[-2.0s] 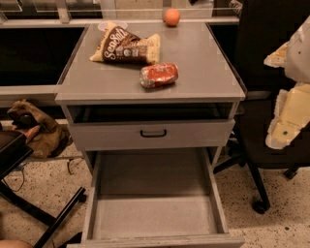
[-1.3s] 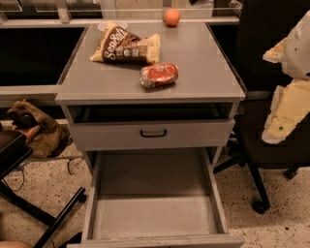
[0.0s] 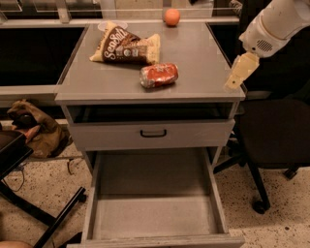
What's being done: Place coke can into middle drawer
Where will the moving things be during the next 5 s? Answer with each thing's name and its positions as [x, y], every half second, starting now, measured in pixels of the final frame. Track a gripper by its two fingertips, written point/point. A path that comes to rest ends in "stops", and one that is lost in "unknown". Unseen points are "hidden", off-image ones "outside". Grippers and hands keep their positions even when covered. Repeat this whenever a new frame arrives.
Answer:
red coke can: [159, 76] [159, 76] [159, 76] [159, 76] [159, 76] [159, 76] [159, 76] [159, 76] [157, 74] [155, 72] [149, 76]
robot gripper: [228, 90]/[240, 38] [204, 83]/[214, 34] [180, 77]/[187, 29] [167, 75]/[172, 29] [164, 78]/[168, 32] [162, 82]/[165, 38] [164, 87]/[167, 45] [166, 88]/[168, 51] [164, 84]/[164, 58] [162, 80]/[162, 62] [159, 83]/[156, 64]

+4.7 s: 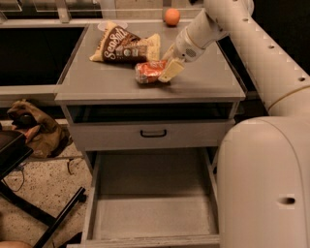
red coke can: [154, 72] [146, 78] [141, 93] [137, 110] [127, 138] [123, 155] [125, 166] [136, 179] [145, 193] [148, 200] [149, 199]
robot gripper: [161, 79]/[161, 62] [157, 85]/[154, 65] [154, 99]/[149, 77] [151, 116]/[145, 94] [143, 145]/[138, 122] [138, 162]/[133, 139] [140, 174]/[135, 150] [148, 188]/[145, 166] [155, 203]/[154, 182] [157, 210]/[156, 190] [157, 208]/[157, 189]

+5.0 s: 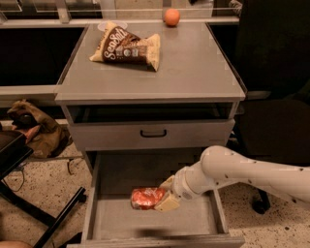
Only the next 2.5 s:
red coke can: [149, 199] [155, 199] [152, 197] [147, 194] stops
robot gripper: [157, 208]/[157, 189] [160, 208]/[162, 192] [156, 205]/[159, 191] [151, 203]/[155, 189] stops

